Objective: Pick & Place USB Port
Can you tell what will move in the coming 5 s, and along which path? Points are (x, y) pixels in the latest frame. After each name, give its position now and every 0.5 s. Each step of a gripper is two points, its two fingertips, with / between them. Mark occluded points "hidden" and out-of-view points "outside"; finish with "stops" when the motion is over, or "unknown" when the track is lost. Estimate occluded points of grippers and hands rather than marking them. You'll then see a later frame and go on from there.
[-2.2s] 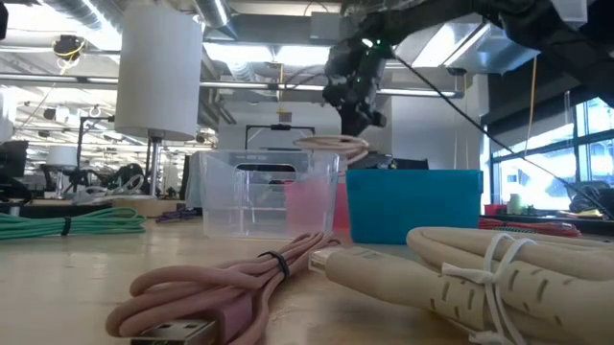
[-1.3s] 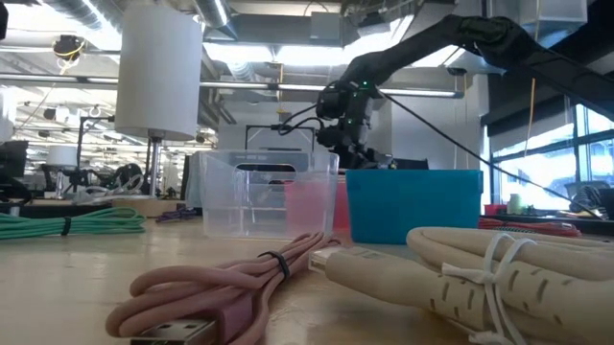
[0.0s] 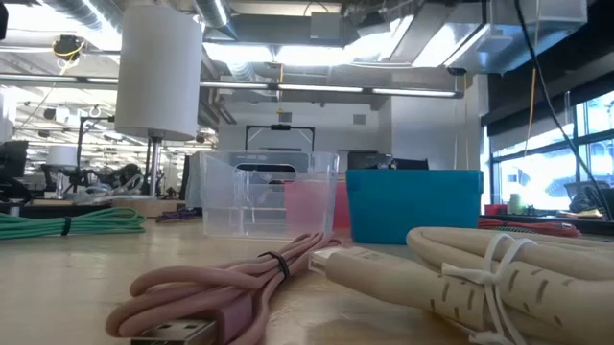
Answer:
beige cable with white tie: (485, 285) (485, 285) (485, 285) (484, 285) (488, 282) (486, 244) (396, 125) (337, 99) (323, 106) (341, 163) (333, 173)
robot's right gripper: outside/(452, 6) outside/(526, 22) (564, 157)/(528, 173) (543, 204)/(508, 215) (539, 263)/(511, 263) (524, 190)/(522, 191) (396, 60)/(395, 60) (343, 93)/(344, 93) (339, 114)/(339, 115) (349, 163)/(349, 163) (347, 180)/(347, 180)

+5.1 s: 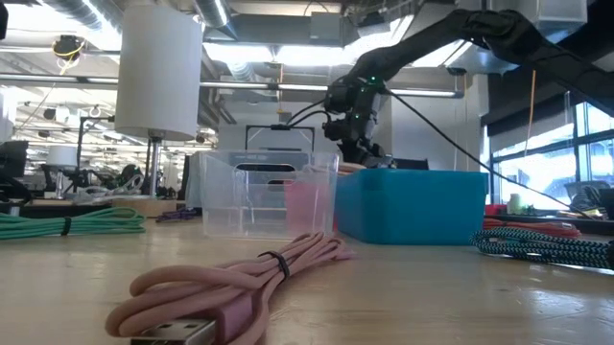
robot's right gripper: (347, 180)/(347, 180) (344, 178)/(352, 181) (356, 126)/(365, 130) (425, 106)/(433, 108) (421, 169)/(433, 175) (430, 185)/(443, 190) (430, 212)/(444, 217) (435, 224)/(442, 226) (428, 176)/(428, 176) (440, 55)/(440, 56) (424, 52)/(424, 53)

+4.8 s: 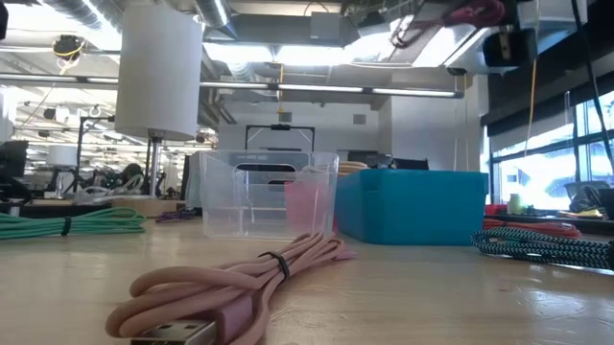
maroon braided cable: (451, 20) (413, 124) (395, 171) (385, 167) (377, 164) hidden hidden hidden hidden hidden hidden
robot's right gripper: (443, 21)/(443, 22) (404, 129)/(405, 130) (380, 177)/(381, 177) (364, 155)/(365, 155) (374, 174)/(374, 175) (372, 223)/(373, 223) (357, 227)/(373, 230) (366, 155)/(386, 155) (503, 123)/(518, 119) (544, 176)/(564, 177) (549, 187)/(568, 191)

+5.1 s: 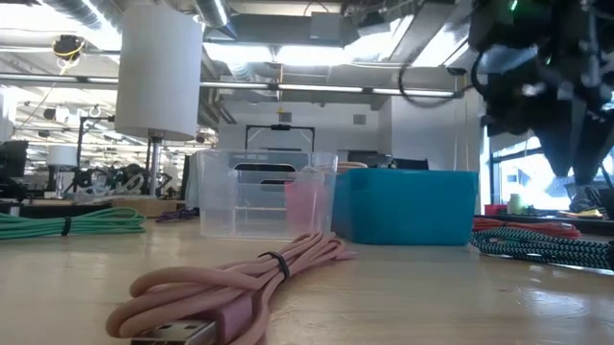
teal and black braided cable: (551, 249) (551, 249) (544, 252) (539, 251) (538, 249) (539, 248) (539, 215) (453, 119) (384, 116) hidden hidden
robot's right gripper: (563, 177)/(584, 185) (576, 126)/(605, 155) outside (580, 176)/(585, 192) (571, 198)/(576, 206) (602, 277)/(604, 275) (606, 249)/(607, 249) (424, 86)/(426, 86) (363, 127)/(365, 127) (361, 167)/(363, 168) (377, 226)/(379, 226)

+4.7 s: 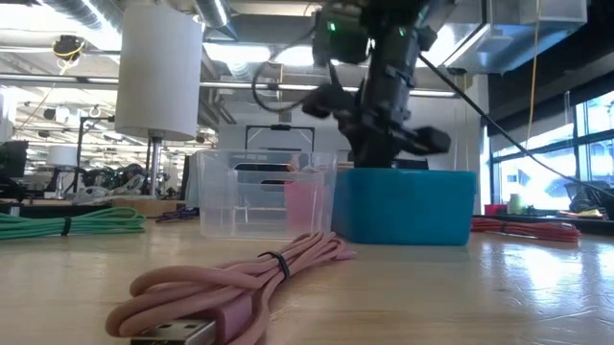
purple cable: (179, 215) (179, 215) (179, 215) (179, 215) (179, 215) (179, 215) (179, 215) (179, 215) (180, 204) (197, 136) hidden
robot's left gripper: outside outside outside outside (130, 83)/(140, 74) (137, 130)/(151, 126) (169, 185)/(183, 185) (163, 226)/(176, 228) (182, 207)/(182, 207) (197, 142)/(198, 142) outside
robot's right gripper: (362, 192)/(363, 192) (377, 229)/(379, 229) (360, 200)/(381, 204) (383, 91)/(400, 91) outside outside outside outside outside outside outside

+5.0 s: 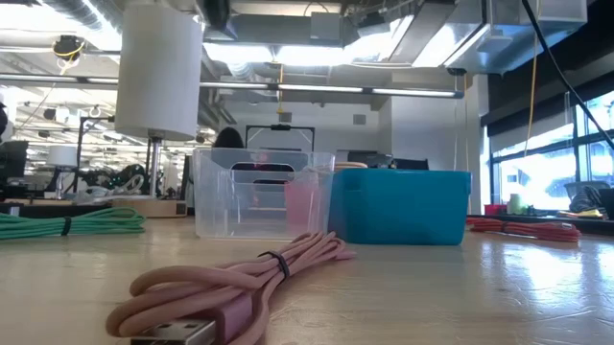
robot's left gripper: outside outside outside outside outside outside outside outside outside outside (210, 13)/outside
robot's right gripper: outside outside outside outside outside (377, 131)/(379, 132) (374, 198)/(376, 198) (375, 217)/(377, 217) (369, 214)/(380, 219) (350, 175)/(370, 183) (398, 86)/(411, 84)

